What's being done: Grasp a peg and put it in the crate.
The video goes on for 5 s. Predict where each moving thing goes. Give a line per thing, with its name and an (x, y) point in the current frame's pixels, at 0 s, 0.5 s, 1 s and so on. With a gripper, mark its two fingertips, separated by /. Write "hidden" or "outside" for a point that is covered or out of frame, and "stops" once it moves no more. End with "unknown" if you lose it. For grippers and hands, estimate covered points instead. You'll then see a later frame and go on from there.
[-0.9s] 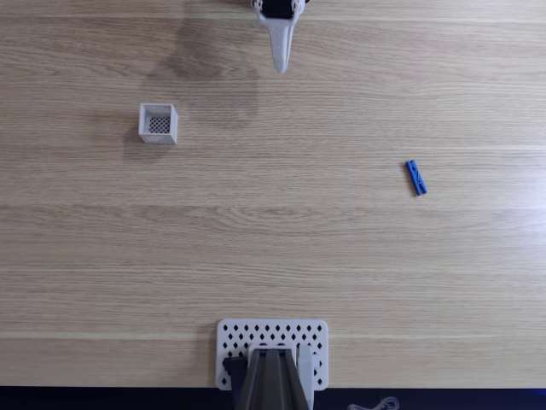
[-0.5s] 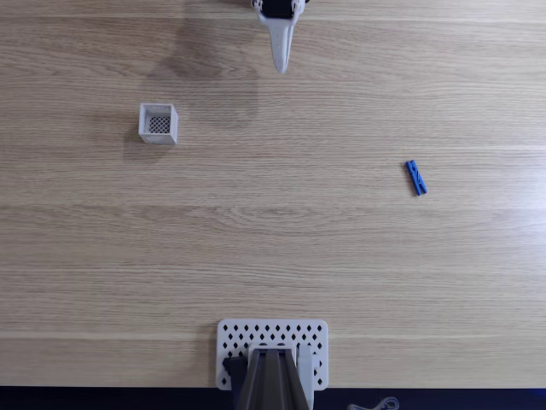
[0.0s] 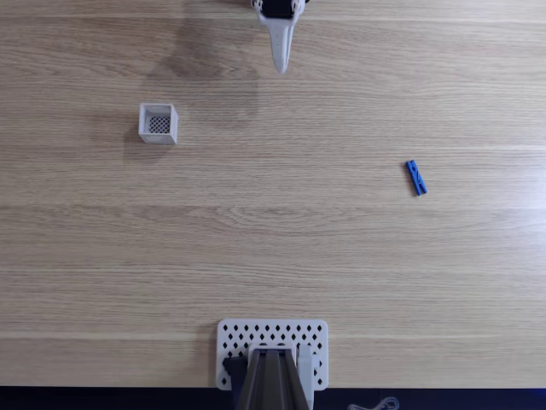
blue clothes peg: (416, 178) (416, 178) (416, 178) (416, 178) (416, 178) (417, 178) (418, 180) (418, 182) (416, 183) (414, 191) (393, 184)
gripper: (287, 70)/(287, 70) (284, 72)/(284, 72) (295, 98)/(295, 98) (354, 108)/(354, 108) (395, 140)/(410, 134) (414, 164)/(429, 157) (414, 171)/(429, 165) (409, 174)/(425, 168) (407, 174)/(418, 169) (407, 174)/(411, 173) (398, 182)/(402, 181)

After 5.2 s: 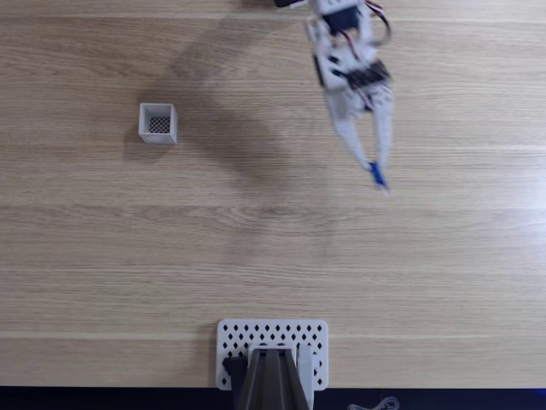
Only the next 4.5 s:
blue clothes peg: (379, 176) (254, 135) (179, 117) (155, 117) (145, 120) (166, 124) stops
gripper: (374, 167)/(378, 166) (258, 126)/(263, 127) (186, 109)/(190, 110) (173, 109)/(176, 111) (156, 113)/(159, 115) (155, 113)/(164, 119) (206, 128)/(206, 128) (278, 101)/(278, 101) (288, 70)/(288, 70) (287, 73)/(287, 73)

